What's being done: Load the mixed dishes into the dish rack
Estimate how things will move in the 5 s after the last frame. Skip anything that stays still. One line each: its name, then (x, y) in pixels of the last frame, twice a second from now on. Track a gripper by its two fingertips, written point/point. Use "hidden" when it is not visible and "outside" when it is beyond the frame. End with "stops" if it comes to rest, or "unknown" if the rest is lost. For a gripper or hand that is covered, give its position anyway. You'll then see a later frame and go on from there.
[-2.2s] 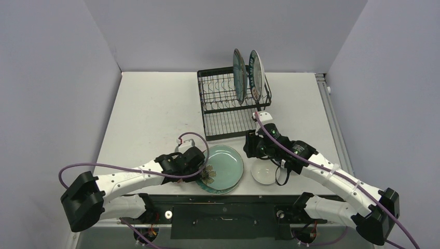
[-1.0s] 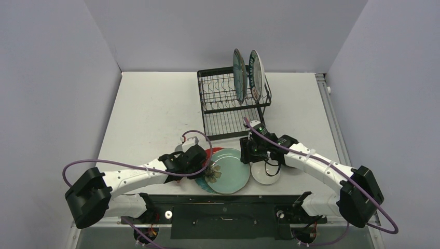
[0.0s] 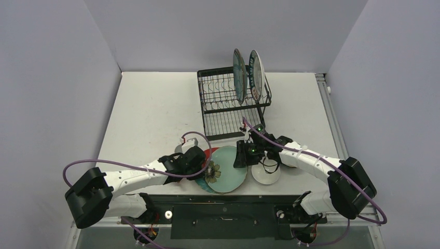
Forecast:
mint green plate with flower: (226, 169) (225, 169) (225, 169) (226, 168) (229, 165) (230, 160) (229, 153) (229, 147) (228, 132) (228, 112) (226, 97)
robot's left gripper: (204, 175)/(204, 175) (204, 176)/(204, 176) (203, 176)/(203, 176) (202, 177)/(203, 176) (198, 176)/(205, 175) (196, 168)/(210, 166) (187, 155)/(206, 155) (175, 148)/(195, 151) (168, 149)/(187, 154) (173, 154)/(191, 160) (173, 153)/(191, 160)
robot's right gripper: (234, 166)/(238, 166) (232, 164)/(234, 164) (233, 165)/(234, 165) (235, 165)/(236, 165) (238, 160)/(239, 161) (242, 162)/(243, 162) (243, 153)/(245, 153) (239, 147)/(241, 147) (239, 131)/(241, 130) (239, 112)/(241, 112) (232, 93)/(234, 93)

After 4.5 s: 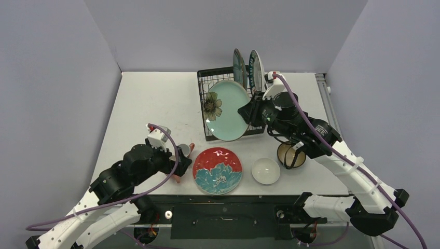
mint green plate with flower: (228, 111) (226, 96) (225, 81) (222, 70) (218, 72) (218, 71) (220, 71) (224, 71) (223, 73) (222, 76) (221, 79)
robot's right gripper: (239, 110)/(241, 110) (231, 91)/(233, 91) (230, 80)/(232, 80) (231, 73)/(233, 73) (225, 76)/(227, 76) (225, 73)/(227, 73) (225, 72)/(227, 72) (230, 70)/(232, 70) (229, 72)/(231, 72) (227, 75)/(228, 75) (227, 79)/(229, 79)

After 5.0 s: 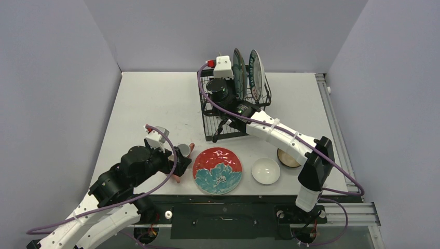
robot's left gripper: (173, 152)/(191, 159) (173, 153)/(191, 159) (173, 153)/(191, 159) (173, 153)/(191, 159) (175, 153)/(192, 160) (179, 155)/(196, 161) (192, 167)/(208, 173) (195, 174)/(211, 175) (193, 183)/(203, 180) (194, 189)/(199, 188) (197, 188)/(200, 186)
robot's right gripper: (227, 79)/(229, 79) (228, 81)/(230, 81) (226, 78)/(235, 78) (229, 74)/(241, 75) (238, 86)/(250, 86) (247, 112)/(258, 111) (243, 135)/(254, 134) (239, 149)/(249, 147) (236, 151)/(246, 149) stops

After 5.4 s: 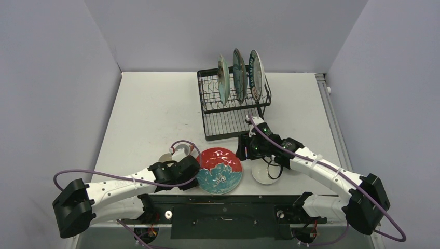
red and teal floral plate: (217, 171) (220, 172) (221, 173) (223, 173) (223, 173) (224, 173) (223, 172) (222, 172) (222, 172) (225, 169) (229, 166)
robot's right gripper: (237, 155)/(246, 154) (234, 160)/(242, 159) (234, 163)/(242, 161) (234, 162)/(243, 160) (235, 160)/(244, 158) (235, 163)/(244, 161) (230, 166)/(236, 164) (228, 169)/(230, 168) (228, 168)/(230, 168) (232, 164)/(233, 164) (236, 161)/(237, 161)

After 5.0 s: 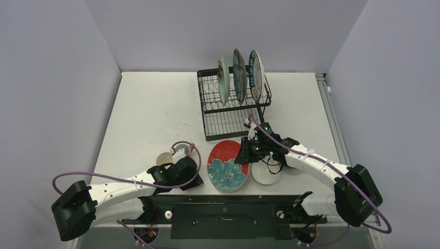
red and teal floral plate: (228, 166) (234, 163) (238, 161) (241, 155) (240, 148) (236, 137) (228, 120) (220, 104) (212, 88) (208, 78) (205, 71)
robot's left gripper: (196, 184)/(202, 182) (197, 180)/(204, 178) (196, 171)/(207, 169) (187, 157)/(201, 156) (180, 154)/(195, 155) (177, 154)/(193, 156) stops
robot's right gripper: (235, 162)/(237, 162) (241, 160)/(243, 160) (246, 159)/(248, 159) (250, 152)/(252, 152) (249, 146)/(251, 146) (245, 138)/(246, 137) (239, 122)/(241, 121) (229, 104)/(231, 104) (221, 89)/(223, 89) (215, 81)/(217, 81) (212, 74)/(214, 74)

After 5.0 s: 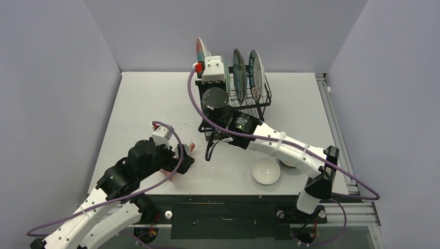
red and teal floral plate: (205, 70) (206, 70) (206, 71) (207, 72) (209, 72) (209, 74) (209, 79) (210, 80) stops
robot's right gripper: (212, 74)/(214, 74) (212, 72)/(214, 72) (217, 69)/(220, 69) (212, 73)/(214, 73) (215, 72)/(217, 72) (215, 73)/(217, 73) (215, 80)/(217, 80) (215, 81)/(217, 81) (216, 82)/(219, 82) (210, 77)/(222, 78) (210, 76)/(223, 77)

